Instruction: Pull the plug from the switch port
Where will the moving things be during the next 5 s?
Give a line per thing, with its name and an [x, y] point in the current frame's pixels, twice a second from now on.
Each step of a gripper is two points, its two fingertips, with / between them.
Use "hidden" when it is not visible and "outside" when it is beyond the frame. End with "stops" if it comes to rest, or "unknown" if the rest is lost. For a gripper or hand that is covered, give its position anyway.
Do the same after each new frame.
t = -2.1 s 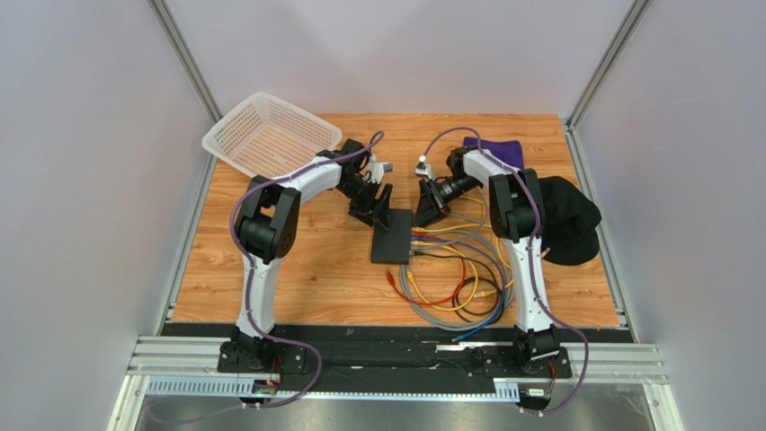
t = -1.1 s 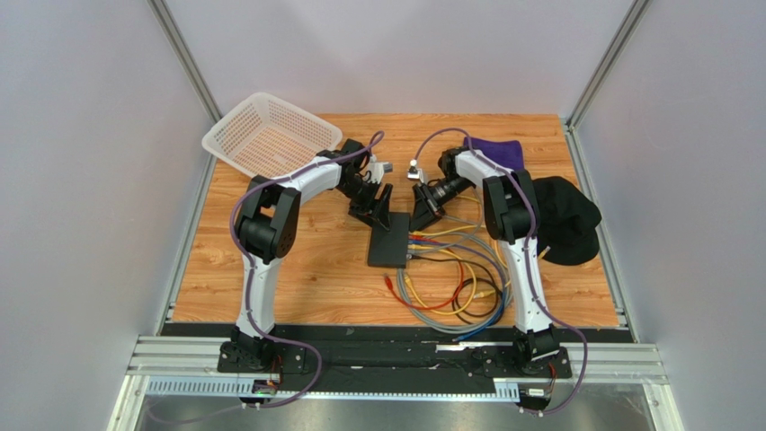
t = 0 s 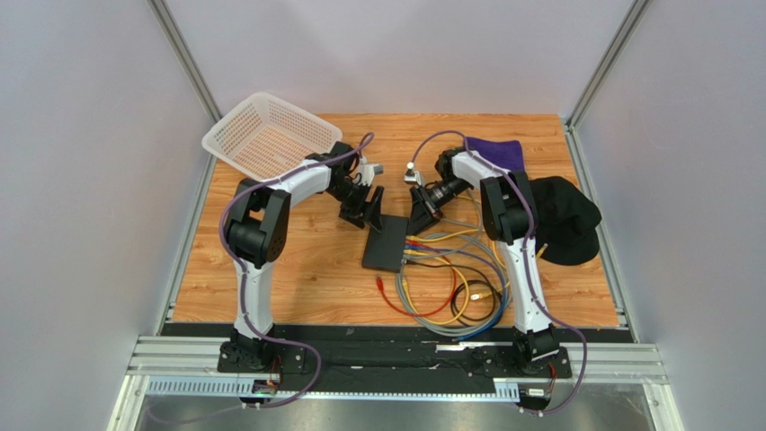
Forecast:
robot's left gripper: [364, 226]/[380, 229] [360, 225]/[375, 226] [365, 236]/[373, 235] [369, 235]/[373, 234] [370, 235]/[373, 235] [374, 238]/[376, 238] [376, 238]/[377, 238] [377, 238]/[377, 237] [377, 238]/[377, 237] [377, 238]/[377, 238] [367, 222]/[367, 222]
robot's right gripper: [408, 233]/[411, 235] [398, 222]/[402, 223] [404, 230]/[407, 232] [403, 232]/[405, 233] [405, 235]/[407, 235] [414, 246]/[420, 247] [411, 240]/[414, 240] [411, 244]/[414, 245] [412, 245]/[413, 245] [413, 247]/[413, 247] [402, 231]/[402, 231]

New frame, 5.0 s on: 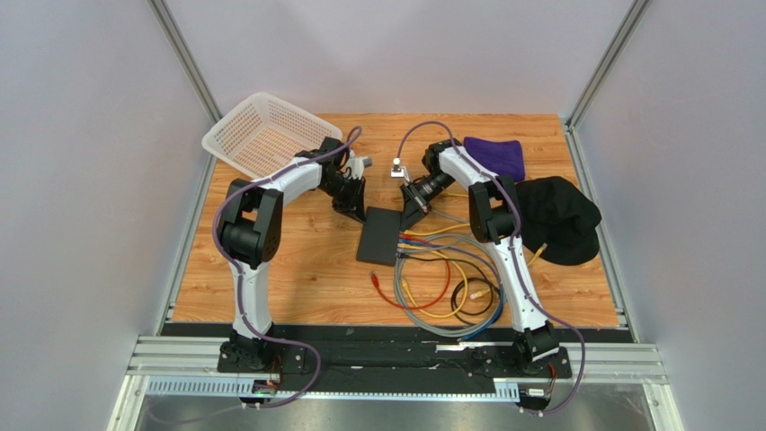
robot's left gripper: [367, 221]/[367, 221] [363, 219]/[363, 219] [385, 215]/[385, 215] [379, 226]/[379, 226] [380, 225]/[380, 225] [381, 223]/[381, 223] [374, 210]/[374, 210] [368, 235]/[368, 235] [369, 246]/[369, 246] stops
robot's right gripper: [401, 230]/[401, 231] [400, 235]/[400, 235] [397, 234]/[397, 234] [400, 234]/[400, 234] [420, 214]/[420, 214] [425, 175]/[427, 175] [430, 172]/[438, 170] [412, 225]/[420, 222] [404, 227]/[412, 225] [398, 231]/[405, 231] [395, 239]/[400, 240]

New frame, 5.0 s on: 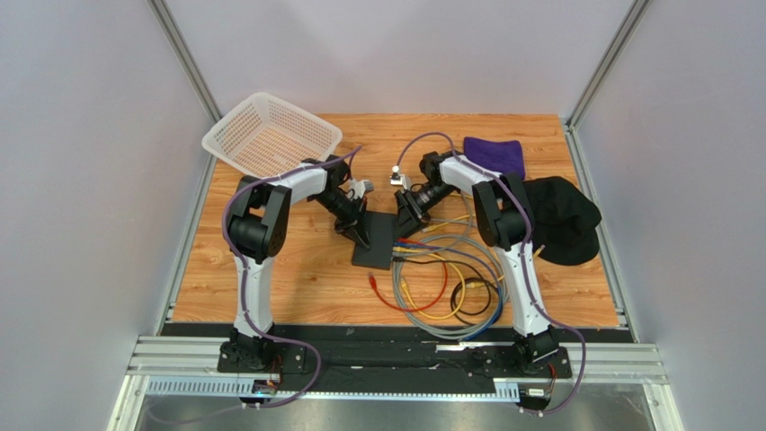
black network switch: [375, 240] [376, 241] [377, 242] [378, 242] [378, 242] [378, 242] [378, 242] [378, 242] [360, 244] [355, 245] [354, 246]
red ethernet cable: [413, 277] [413, 279] [413, 282] [415, 286] [426, 280] [444, 254] [445, 256] [444, 258] [431, 251] stops
black cable: [460, 291] [460, 292] [461, 293] [462, 295] [462, 295] [462, 295] [462, 295] [462, 295] [451, 283] stops
robot's left gripper: [369, 247]/[369, 247] [370, 250]/[370, 250] [371, 251]/[371, 251] [370, 252]/[370, 252] [370, 251]/[370, 251] [370, 251]/[370, 251] [367, 237]/[367, 237] [333, 227]/[347, 228] [324, 224]/[337, 225] [343, 226]/[350, 226] [353, 230]/[355, 229]
robot's right gripper: [395, 239]/[400, 240] [396, 241]/[397, 242] [397, 242]/[397, 242] [405, 249]/[405, 249] [420, 241]/[420, 241] [451, 198]/[451, 198] [434, 201]/[440, 194] [410, 235]/[412, 233] [383, 227]/[385, 224] [381, 217]/[387, 209] [380, 229]/[385, 224]

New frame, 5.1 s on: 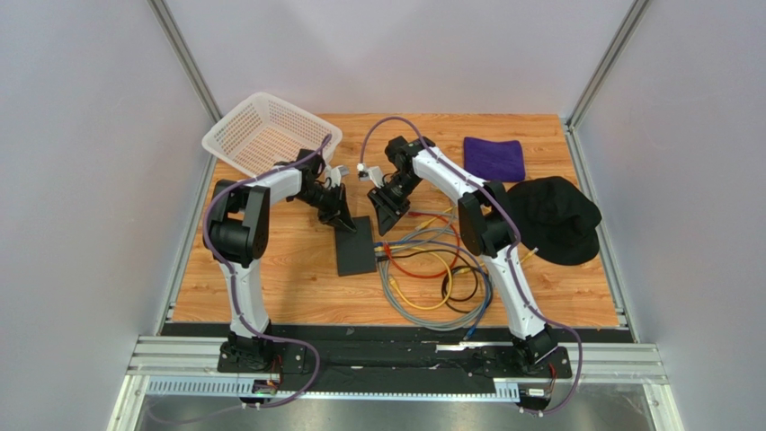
blue ethernet cable: [451, 283] [451, 283] [451, 283] [451, 283] [451, 283] [454, 284] [466, 276] [476, 261] [475, 252] [472, 262] [469, 266]
robot's left gripper: [355, 230]/[355, 230] [356, 230]/[356, 230] [356, 230]/[356, 230] [356, 231]/[356, 231] [356, 232]/[356, 232] [359, 234]/[359, 234] [360, 235]/[360, 235] [360, 235]/[360, 235] [350, 224]/[353, 224] [331, 222]/[344, 223] [331, 238]/[344, 237]
robot's right gripper: [382, 234]/[387, 230] [379, 245]/[385, 241] [376, 245]/[381, 244] [376, 246]/[378, 245] [378, 248]/[378, 248] [380, 249]/[380, 249] [401, 243]/[401, 243] [446, 182]/[446, 182] [437, 165]/[437, 165] [422, 156]/[435, 146] [385, 239]/[391, 233]

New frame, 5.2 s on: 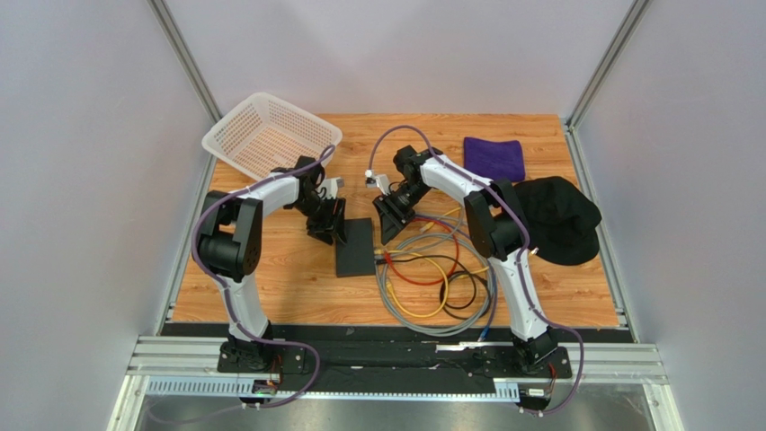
robot's right gripper: [383, 244]/[390, 238] [378, 255]/[383, 252] [377, 256]/[382, 256] [377, 254]/[382, 256] [385, 244]/[391, 246] [377, 249]/[383, 251] [379, 252]/[382, 253] [379, 254]/[382, 255] [381, 255]/[381, 255] [383, 258]/[383, 258] [394, 248]/[394, 248]

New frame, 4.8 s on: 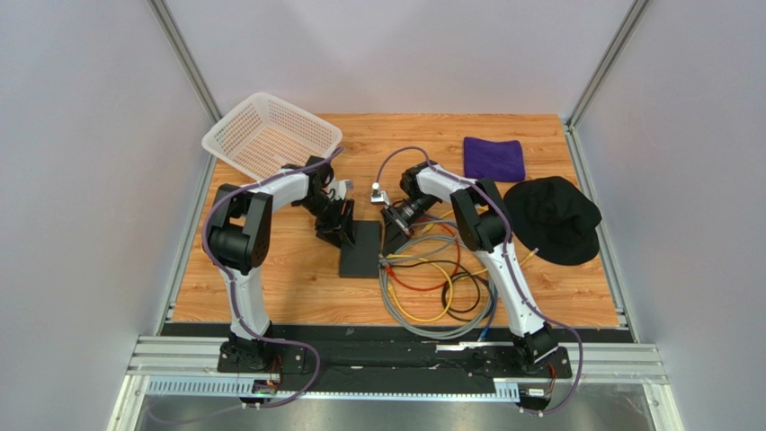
yellow ethernet cable: [420, 289] [437, 259] [431, 255] stops
robot's left gripper: [342, 246]/[355, 245] [342, 246]/[355, 245] [341, 244]/[354, 244] [339, 229]/[355, 230] [336, 232]/[352, 233] [336, 243]/[352, 241] [319, 236]/[335, 231] [328, 239]/[340, 233] [337, 243]/[349, 237] stops
robot's right gripper: [386, 255]/[386, 255] [421, 222]/[421, 222] [436, 172]/[441, 169] [400, 235]/[403, 229] [385, 256]/[386, 253] [378, 258]/[383, 253] [360, 252]/[364, 248] [369, 256]/[373, 253] [377, 259]/[383, 257] [374, 262]/[379, 261] [374, 263]/[378, 263]

